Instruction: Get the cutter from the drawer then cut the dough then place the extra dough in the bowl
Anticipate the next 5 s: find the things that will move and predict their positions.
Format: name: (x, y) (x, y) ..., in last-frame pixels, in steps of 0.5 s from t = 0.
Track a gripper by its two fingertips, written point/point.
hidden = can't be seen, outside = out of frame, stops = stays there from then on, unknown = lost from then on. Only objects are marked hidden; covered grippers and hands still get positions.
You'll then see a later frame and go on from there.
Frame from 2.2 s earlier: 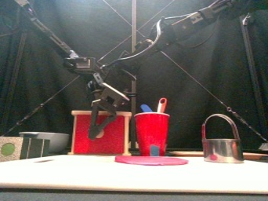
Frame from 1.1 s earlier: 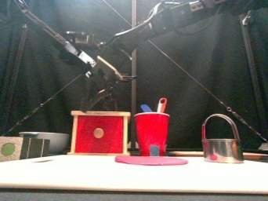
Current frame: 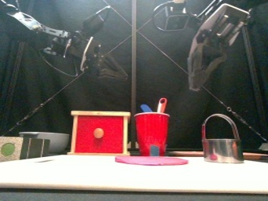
metal cutter with handle: (222, 142) (222, 142) (218, 138) (192, 131) (159, 130) (152, 136) stops
robot's left gripper: (120, 74)/(122, 72) (121, 66)/(123, 62) (121, 70)/(123, 67) (102, 82)/(102, 79) (93, 87)/(93, 84) (92, 89)/(92, 86) (92, 89)/(92, 86) (91, 89)/(91, 86) (96, 84)/(96, 81) (102, 80)/(103, 77) (113, 79)/(111, 75)
robot's right gripper: (192, 82)/(191, 83) (218, 86)/(205, 99) (224, 116)/(211, 122) (182, 97)/(179, 100) (150, 105)/(149, 108) (151, 110)/(149, 113) (150, 113)/(148, 119) (145, 81)/(142, 93) (151, 63)/(146, 77) (162, 82)/(156, 93) (173, 85)/(164, 99)

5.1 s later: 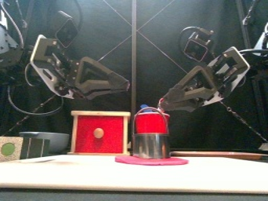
robot's left gripper: (114, 79)/(112, 74) (114, 95)/(109, 82) (125, 109)/(124, 99) (126, 115)/(125, 108) (125, 119)/(124, 114) (123, 124)/(122, 121) (122, 127)/(120, 124) (119, 136)/(116, 135) (116, 141)/(113, 140) (113, 144)/(111, 143) (110, 149)/(107, 149)
robot's right gripper: (174, 88)/(165, 102) (172, 86)/(164, 101) (176, 105)/(167, 118) (170, 108)/(162, 121) (167, 114)/(162, 122) (173, 127)/(168, 133) (182, 140)/(176, 144) (184, 144)/(178, 148) (182, 144)/(176, 148) stops

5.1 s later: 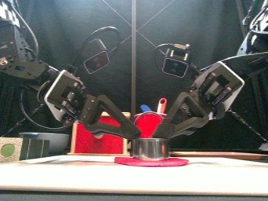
metal cutter with handle: (151, 141) (151, 141) (150, 140) (148, 139) (145, 137) (147, 138) (148, 138) stops
flat pink dough: (151, 162) (151, 162) (151, 161) (148, 161) (146, 160) (147, 160) (147, 160) stops
robot's left gripper: (110, 149)/(107, 149) (109, 151)/(106, 150) (109, 150)/(106, 149) (111, 136)/(108, 134) (114, 125)/(111, 122) (113, 127)/(109, 122) (112, 131)/(107, 128) (111, 132)/(106, 128) (111, 136)/(107, 134) (114, 143)/(111, 142) (114, 144)/(111, 143)
robot's right gripper: (181, 144)/(176, 148) (181, 145)/(176, 149) (180, 144)/(174, 148) (176, 140)/(171, 144) (170, 129)/(164, 135) (169, 130)/(164, 135) (167, 125)/(160, 133) (159, 114)/(152, 126) (153, 103)/(148, 115) (152, 100)/(148, 113) (153, 105)/(150, 118)

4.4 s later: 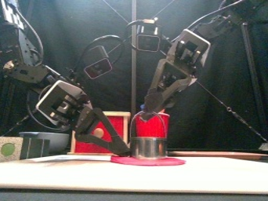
metal cutter with handle: (148, 139) (150, 139) (150, 139) (149, 138) (149, 138) (154, 105) (180, 114) (211, 136) (213, 140) stops
flat pink dough: (148, 160) (149, 160) (149, 160) (149, 160) (149, 160) (149, 161) (141, 160) (130, 159) (130, 158) (128, 159) (126, 159)
robot's left gripper: (114, 142)/(111, 142) (114, 144)/(111, 143) (114, 144)/(111, 144) (113, 144)/(110, 144) (112, 145)/(109, 145) (112, 145)/(109, 145) (111, 146)/(108, 146) (102, 140)/(99, 139) (104, 134)/(101, 133) (106, 122)/(103, 119) (103, 114)/(100, 109)
robot's right gripper: (151, 100)/(148, 113) (154, 105)/(151, 118) (150, 110)/(149, 117) (150, 114)/(149, 118) (153, 116)/(152, 120) (154, 83)/(153, 88) (185, 89)/(183, 93) (204, 111)/(201, 114) (208, 109)/(201, 118) (185, 91)/(179, 103) (171, 95)/(167, 106)

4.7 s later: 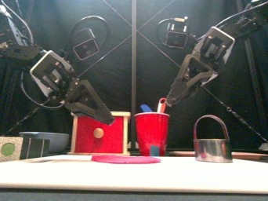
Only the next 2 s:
robot's left gripper: (103, 115)/(101, 112) (101, 127)/(102, 118) (103, 143)/(99, 138) (107, 144)/(105, 138) (111, 147)/(109, 143)
robot's right gripper: (175, 89)/(170, 101) (171, 96)/(167, 107) (171, 101)/(167, 111) (171, 103)/(167, 113) (172, 105)/(168, 114)

